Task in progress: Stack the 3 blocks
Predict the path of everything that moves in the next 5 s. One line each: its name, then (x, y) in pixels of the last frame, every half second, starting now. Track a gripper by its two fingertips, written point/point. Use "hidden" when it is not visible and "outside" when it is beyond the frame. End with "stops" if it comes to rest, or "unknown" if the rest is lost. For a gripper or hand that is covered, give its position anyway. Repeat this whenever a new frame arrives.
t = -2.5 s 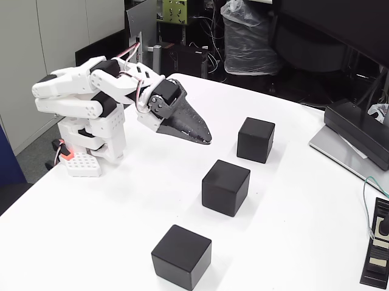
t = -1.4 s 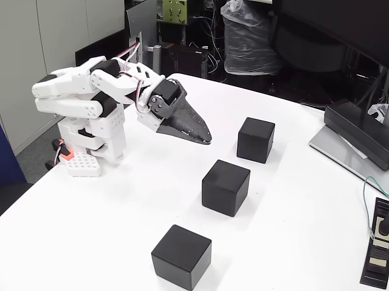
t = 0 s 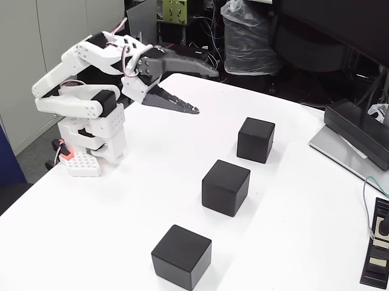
black cube block: (226, 187) (226, 187) (226, 187) (226, 187) (227, 187) (237, 187) (238, 180) (239, 140) (247, 89) (250, 107) (252, 112)
gripper: (202, 112)/(217, 86) (204, 111)/(229, 90) (205, 141)/(243, 128) (204, 171)/(242, 172) (209, 193)/(244, 197) (217, 196)/(243, 198) (217, 191)/(243, 193) (226, 146)/(252, 140) (231, 88)/(253, 77) (234, 111)/(257, 106) (236, 116)/(260, 112)

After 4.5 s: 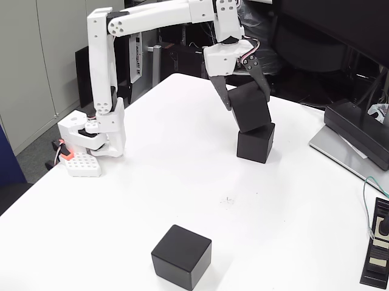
black cube block: (250, 107) (252, 112) (252, 112) (253, 116) stops
black cube block: (182, 257) (182, 257) (182, 257) (182, 257) (182, 257) (182, 257) (181, 257) (181, 257) (181, 259) (180, 257) (181, 232)
gripper: (234, 111)/(257, 106) (236, 116)/(260, 112) (236, 117)/(262, 112) (237, 115)/(267, 110) (234, 143)/(270, 140) (154, 208)/(194, 219) (148, 234)/(186, 245) (155, 252)/(192, 261) (158, 262)/(192, 271) (159, 263)/(187, 271) (156, 239)/(186, 244)

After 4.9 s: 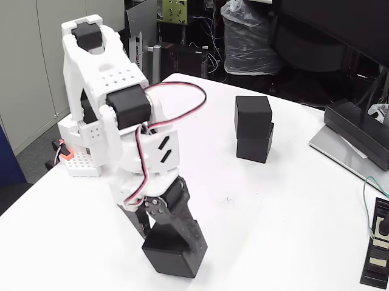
black cube block: (175, 247) (206, 173) (226, 73) (243, 53) (249, 70) (249, 76) (250, 82) (252, 86) (255, 90) stops
gripper: (157, 248)/(186, 254) (186, 181)/(218, 176) (221, 67)/(246, 43) (230, 63)/(254, 48) (236, 92)/(261, 83) (234, 84)/(257, 74) (235, 88)/(259, 79) (235, 89)/(260, 80) (235, 88)/(265, 77) (236, 87)/(265, 76) (223, 40)/(239, 26)

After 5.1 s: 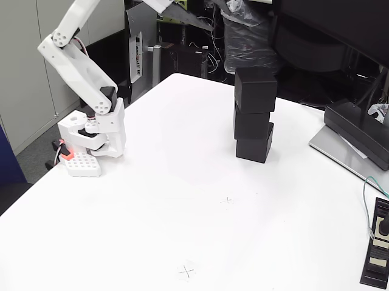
gripper: (215, 28)/(224, 18) outside (168, 20)/(168, 20) (199, 90)/(199, 90) (208, 130)/(208, 130) (210, 137)/(210, 137) (208, 142)/(208, 142) stops

